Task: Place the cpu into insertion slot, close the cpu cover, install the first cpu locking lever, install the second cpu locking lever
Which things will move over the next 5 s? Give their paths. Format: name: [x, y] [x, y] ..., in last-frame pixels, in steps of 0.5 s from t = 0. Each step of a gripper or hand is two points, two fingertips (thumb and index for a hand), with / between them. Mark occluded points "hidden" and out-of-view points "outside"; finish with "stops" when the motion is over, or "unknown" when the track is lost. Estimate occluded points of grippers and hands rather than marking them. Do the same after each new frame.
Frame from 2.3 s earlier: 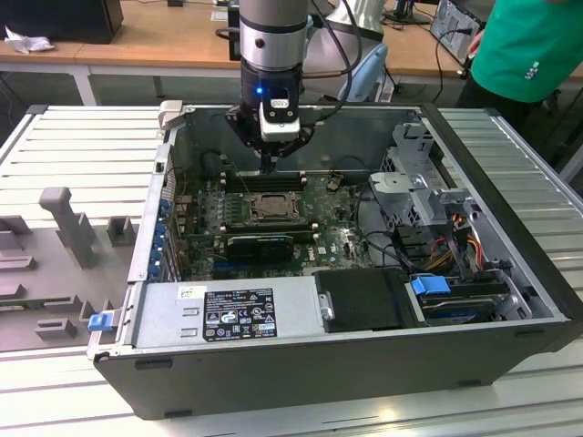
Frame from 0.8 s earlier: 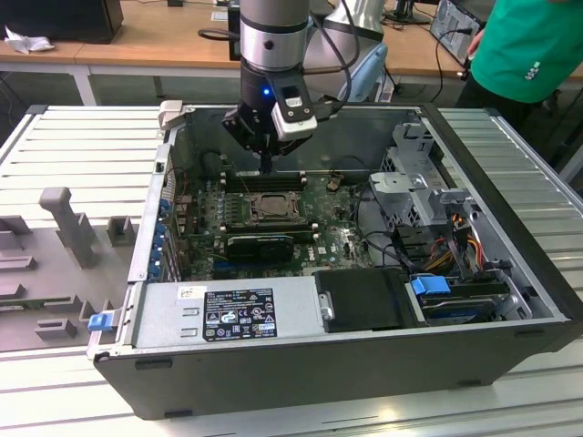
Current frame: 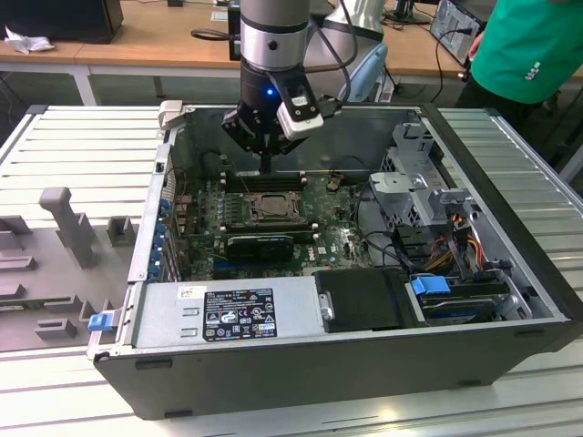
human hand on the left: [475, 51]/[469, 58] [475, 51]/[469, 59] [475, 52]/[470, 59] [475, 52]/[470, 59] [475, 52]/[470, 59] [475, 52]/[470, 60] [475, 52]/[470, 60] [475, 52]/[470, 60] outside outside [485, 55]/[481, 59]
gripper: [265, 172]/[265, 172] [265, 172]/[265, 172] [265, 172]/[265, 172] [264, 172]/[263, 172] [254, 172]/[254, 172] [247, 172]/[246, 172] [244, 172]/[244, 172] [243, 171]/[242, 171] [236, 171]/[235, 171] [227, 173]/[227, 173] [228, 174]/[227, 174]

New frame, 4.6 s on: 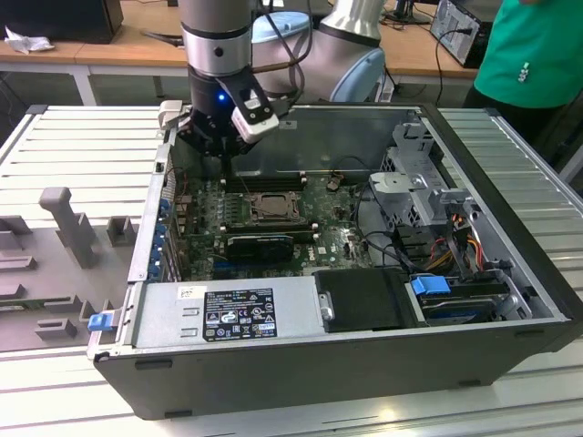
first metal cpu locking lever: [242, 180] [243, 180] [245, 180] [248, 180] [255, 182] [268, 185] stops
human hand on the left: outside [481, 51]/[477, 56] [464, 36]/[455, 39] [458, 31]/[447, 33] [458, 33]/[447, 35] [458, 33]/[447, 35] [435, 58]/[430, 63] [437, 70]/[434, 78] [440, 74]/[437, 83] [435, 75]/[433, 84] [420, 76]/[418, 85]
human hand on the right: outside outside [496, 7]/[485, 6] [495, 12]/[480, 10] [495, 17]/[475, 13] [495, 17]/[475, 13] [486, 18]/[478, 16] [480, 20]/[473, 20] [478, 22]/[470, 22] [474, 23]/[464, 23] outside
gripper: [227, 174]/[227, 174] [228, 174]/[227, 174] [231, 172]/[230, 172] [241, 172]/[240, 172] [245, 172]/[245, 172] [250, 172]/[250, 172] [257, 173]/[257, 174] [259, 175]/[259, 175] [260, 176]/[260, 176] [267, 180]/[266, 180] [267, 182]/[267, 182]

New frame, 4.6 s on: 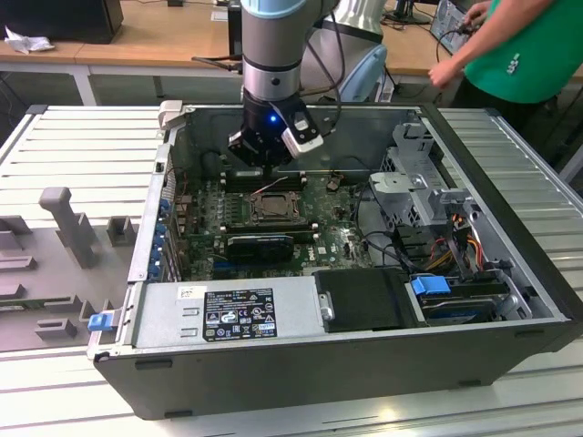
black cable: [439, 71] hidden hidden hidden hidden [436, 77] [436, 77] [435, 81] [433, 91] [400, 94] [368, 97]
human hand on the left: [435, 76]/[433, 85] [416, 77]/[414, 85] [398, 78]/[395, 85] [383, 78]/[380, 86] outside outside outside [161, 51]/[143, 51] [104, 36]/[87, 38] outside outside
human hand on the right: [474, 24]/[463, 24] outside outside outside outside outside outside outside outside outside [244, 25]/[230, 35]
gripper: [267, 181]/[266, 181] [267, 182]/[267, 182] [275, 182]/[274, 182] [279, 184]/[279, 184] [280, 186]/[279, 186] [281, 189]/[280, 189] [281, 190]/[281, 190] [281, 188]/[281, 188] [281, 191]/[281, 191] [281, 193]/[281, 193] [282, 185]/[282, 185]

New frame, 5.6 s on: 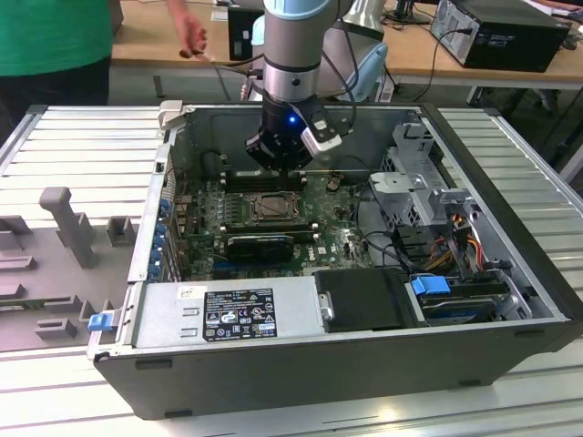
black cable: [332, 105] [318, 105] [307, 103] [301, 98] [294, 93] [291, 96] [282, 105] [274, 106] [269, 102] [269, 108] [269, 109]
human hand on the left: outside outside outside outside outside outside [78, 67]/[73, 80] [66, 67]/[60, 79] [49, 66]/[44, 77] outside outside
human hand on the right: [202, 46]/[189, 56] [178, 42]/[167, 52] [164, 39]/[153, 50] outside outside outside outside outside [60, 54]/[52, 62] outside outside

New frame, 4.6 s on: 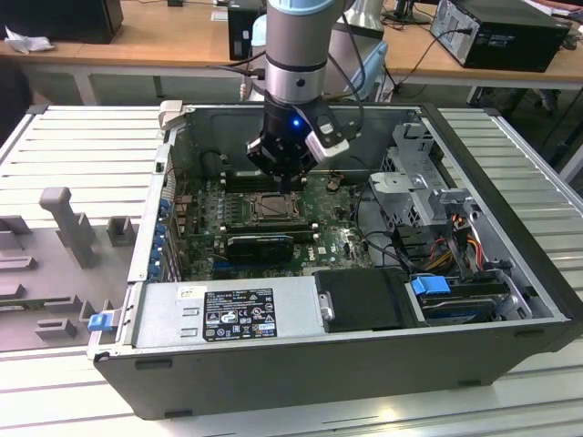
gripper: [284, 191]/[284, 191] [285, 193]/[285, 193] [286, 190]/[285, 190] [286, 198]/[286, 198] [288, 208]/[287, 208] [288, 215]/[287, 215] [282, 210]/[281, 210] [274, 212]/[273, 212] [268, 216]/[268, 216] [265, 218]/[265, 218] [262, 218]/[261, 218]

